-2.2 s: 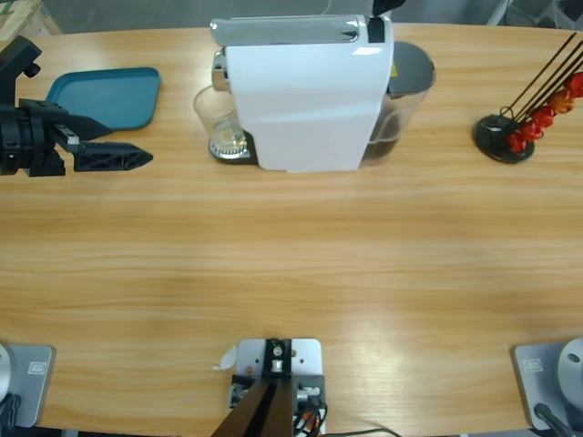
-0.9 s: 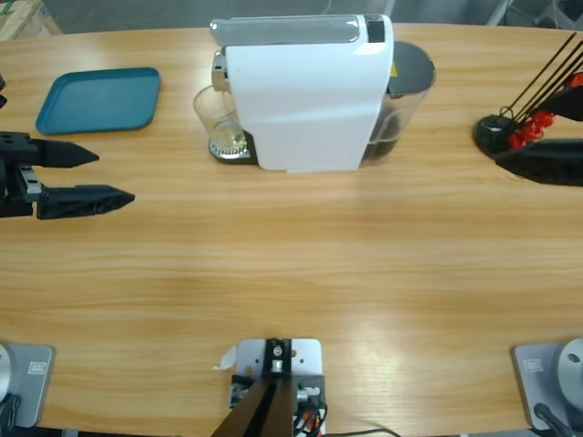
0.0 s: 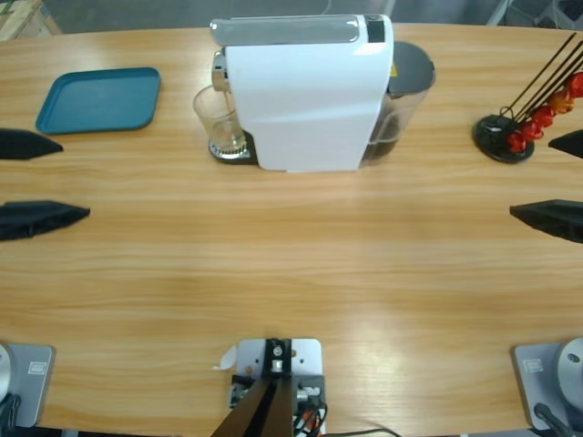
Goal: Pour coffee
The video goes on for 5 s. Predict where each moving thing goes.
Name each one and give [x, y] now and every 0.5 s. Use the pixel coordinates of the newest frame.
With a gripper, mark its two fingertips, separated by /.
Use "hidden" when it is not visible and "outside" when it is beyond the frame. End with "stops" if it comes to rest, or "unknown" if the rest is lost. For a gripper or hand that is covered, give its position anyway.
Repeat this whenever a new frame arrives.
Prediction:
robot's left gripper: [26, 144]/[44, 211] [16, 171]/[28, 245] outside/[14, 230] outside/[24, 178] [66, 126]/[102, 164] [64, 128]/[100, 169] [52, 124]/[91, 164] [52, 122]/[91, 165] [60, 127]/[95, 173] [64, 129]/[97, 178] [68, 133]/[101, 182]
robot's right gripper: [555, 215]/outside [559, 200]/outside [557, 193]/outside [556, 195]/outside [537, 187]/[575, 123] [517, 187]/[556, 126] stops

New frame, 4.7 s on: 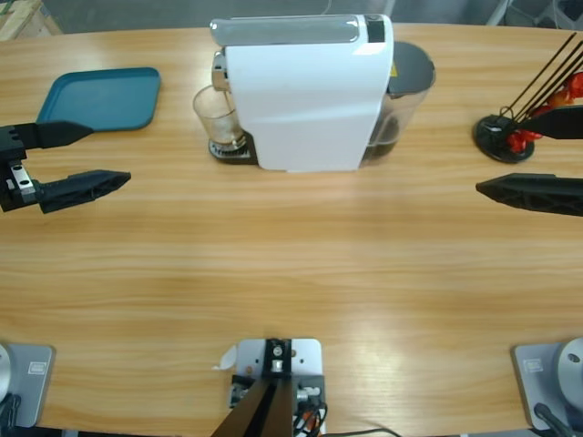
robot's left gripper: [65, 131]/[98, 180] [72, 136]/[104, 185] [77, 138]/[108, 186] [78, 139]/[109, 187] [81, 144]/[111, 193] [81, 144]/[111, 195] [79, 142]/[111, 194] [79, 144]/[111, 195] [120, 127]/[143, 179] [142, 109]/[164, 157] [158, 93]/[181, 138]
robot's right gripper: [515, 188]/[555, 128] [515, 188]/[555, 128] [515, 189]/[554, 129] [514, 189]/[553, 129] [514, 189]/[553, 129] [514, 189]/[553, 129] [514, 189]/[553, 129] [514, 189]/[553, 129] [505, 179]/[545, 120] [463, 177]/[502, 124] [447, 185]/[485, 133]

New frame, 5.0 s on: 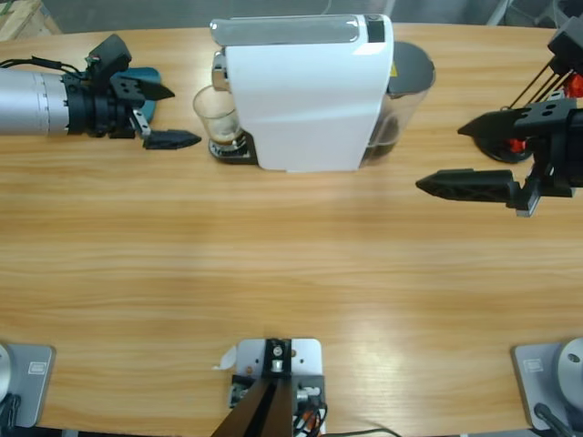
clear glass cup: [220, 119] [220, 119] [220, 119] [220, 119] [220, 119] [220, 119] [208, 116] [148, 98] [87, 81] [81, 81] [87, 84]
robot's left gripper: [158, 93]/[181, 138] [170, 89]/[192, 134] [181, 85]/[202, 129] [188, 86]/[208, 130] [198, 89]/[217, 133] [205, 82]/[223, 121] [211, 94]/[218, 109] [193, 101]/[201, 116] [70, 56]/[85, 65] [44, 62]/[61, 66] [52, 66]/[98, 75]
robot's right gripper: [447, 185]/[485, 133] [444, 183]/[482, 131] [439, 186]/[476, 135] [435, 190]/[471, 139] [432, 191]/[468, 140] [431, 189]/[466, 139] [430, 187]/[466, 137] [429, 185]/[465, 134] [427, 181]/[464, 131] [413, 182]/[449, 134] [406, 186]/[441, 140]

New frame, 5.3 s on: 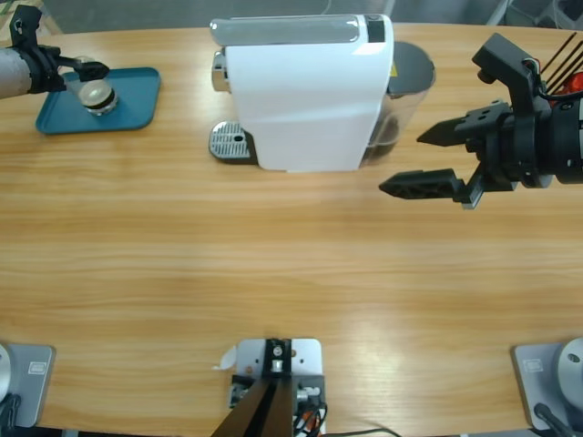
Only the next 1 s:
robot's left gripper: [51, 62]/[97, 72] outside/[44, 72] outside
robot's right gripper: [406, 186]/[441, 140] [423, 194]/[457, 144] [500, 208]/[535, 148]

